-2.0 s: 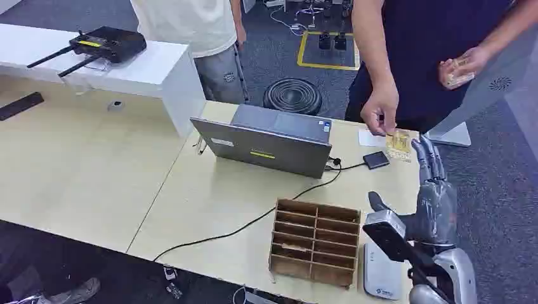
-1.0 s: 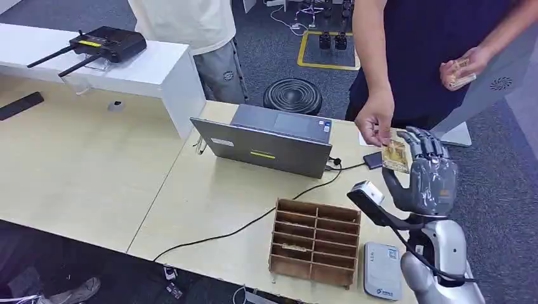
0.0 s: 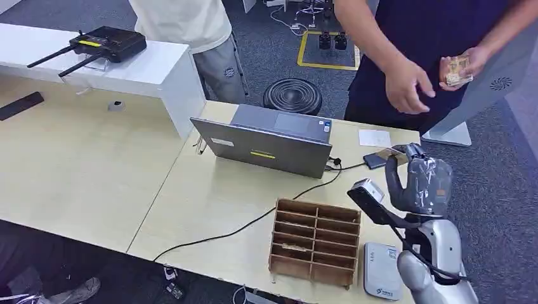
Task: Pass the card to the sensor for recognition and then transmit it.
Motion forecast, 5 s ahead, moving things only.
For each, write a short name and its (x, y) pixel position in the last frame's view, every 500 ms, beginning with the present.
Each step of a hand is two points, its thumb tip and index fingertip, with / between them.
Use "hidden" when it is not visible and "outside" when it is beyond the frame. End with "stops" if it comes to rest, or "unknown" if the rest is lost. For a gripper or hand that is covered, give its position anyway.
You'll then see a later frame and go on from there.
gold card: (393, 155) (405, 162) (418, 181) (432, 208) (415, 221) (406, 238) (400, 251) (393, 257) (391, 261) (391, 264) (390, 266)
robot hand: (393, 157)/(395, 148) (405, 164)/(411, 155) (418, 183)/(427, 175) (434, 211)/(443, 203) (416, 223)/(428, 215) (408, 240)/(419, 232) (403, 253)/(414, 245) (396, 259)/(407, 251) (393, 262)/(405, 253) (391, 264)/(404, 255) (390, 265)/(403, 257)
human hand on the left: (433, 95)/(427, 110) (445, 63)/(444, 88) (449, 50)/(451, 80) (449, 51)/(450, 81) (450, 52)/(450, 82) (452, 53)/(452, 82) (453, 53)/(453, 83) (453, 54)/(453, 84) stops
human hand on the right: (461, 74)/(443, 86) (452, 67)/(448, 78) (448, 65)/(449, 76) (448, 66)/(449, 77) (449, 68)/(449, 78) (451, 69)/(451, 79) (452, 69)/(452, 80) stops

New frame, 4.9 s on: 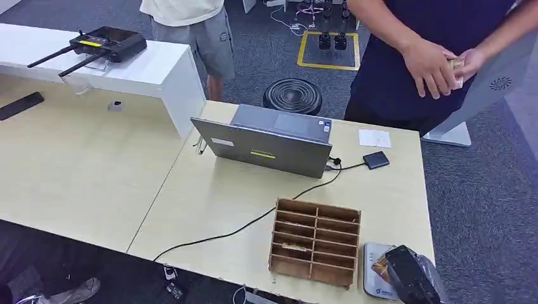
gold card: (390, 266) (390, 266) (390, 266) (390, 266) (390, 266) (391, 266) (404, 248) (412, 225) (413, 193) (405, 149) (399, 115)
robot hand: (390, 265)/(403, 257) (390, 265)/(403, 257) (390, 265)/(403, 256) (390, 265)/(403, 256) (390, 265)/(403, 256) (391, 265)/(403, 255) (405, 251)/(416, 240) (413, 228)/(423, 218) (414, 195)/(423, 185) (405, 153)/(415, 141) (399, 121)/(410, 107)
human hand on the left: (455, 57)/(455, 87) (455, 58)/(456, 88) (456, 58)/(457, 88) (456, 59)/(457, 88) (455, 58)/(457, 88) (454, 57)/(456, 87) (455, 58)/(456, 88) (455, 59)/(456, 88) (455, 59)/(456, 88) (457, 57)/(456, 88) (449, 59)/(443, 91)

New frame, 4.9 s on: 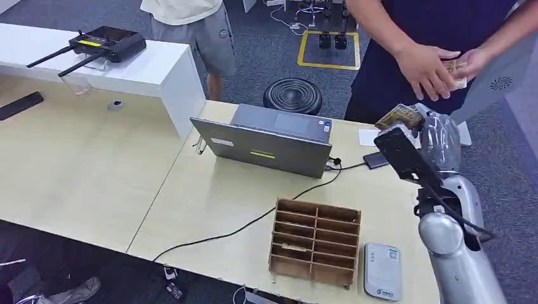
gold card: (398, 118) (402, 101) (397, 96) (385, 102) (380, 98) (412, 80) (460, 63) hidden hidden hidden hidden
stack of cards: (455, 74) (455, 75) (455, 74) (453, 73) (454, 72) (458, 70) (463, 66) (461, 67) (460, 68) stops
robot hand: (399, 124)/(409, 110) (400, 107)/(412, 93) (394, 101)/(405, 88) (371, 120)/(387, 86) (354, 138)/(378, 82) (347, 153)/(380, 91) (338, 177)/(371, 121) (324, 203)/(343, 156) (311, 228)/(315, 190) (304, 235)/(300, 206) (303, 223)/(302, 213)
human hand on the left: (460, 53)/(455, 87) (408, 82)/(396, 108) (385, 93)/(374, 110) (379, 97)/(372, 108) (376, 94)/(370, 102) (407, 75)/(400, 82) (454, 56)/(448, 66) (456, 57)/(455, 72) (458, 57)/(463, 78) stops
human hand on the right: (452, 75)/(448, 86) (452, 74)/(444, 85) (453, 73)/(438, 87) (453, 72)/(434, 87) (454, 72)/(436, 86) (455, 65)/(441, 82) (455, 54)/(447, 76) (455, 55)/(450, 76) stops

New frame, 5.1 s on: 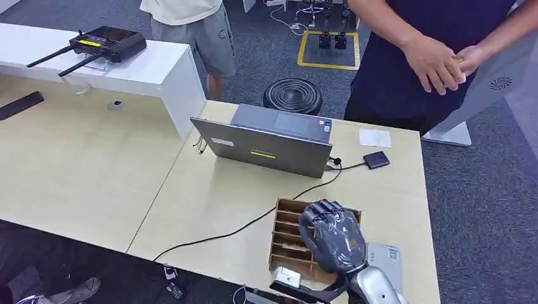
tan card: (293, 226) (293, 226) (293, 226) hidden hidden (293, 226) (293, 226) (293, 226) (293, 226) (297, 220) (301, 214)
robot hand: (303, 221)/(303, 215) (299, 227)/(295, 210) (292, 235)/(288, 217) (288, 236)/(283, 220) (287, 231)/(282, 215) (288, 228)/(282, 212) (288, 228)/(282, 213) (289, 229)/(284, 215) (291, 227)/(288, 220) (293, 221)/(290, 214) (294, 214)/(293, 207)

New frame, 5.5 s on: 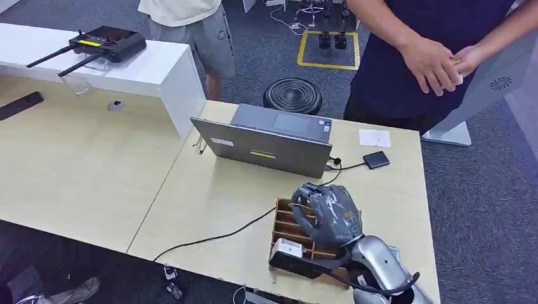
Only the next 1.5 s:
tan card: (304, 208) (315, 191) (326, 173) (336, 155)
robot hand: (296, 208)/(296, 201) (308, 190)/(309, 182) (320, 172)/(321, 164) (332, 154)/(334, 145)

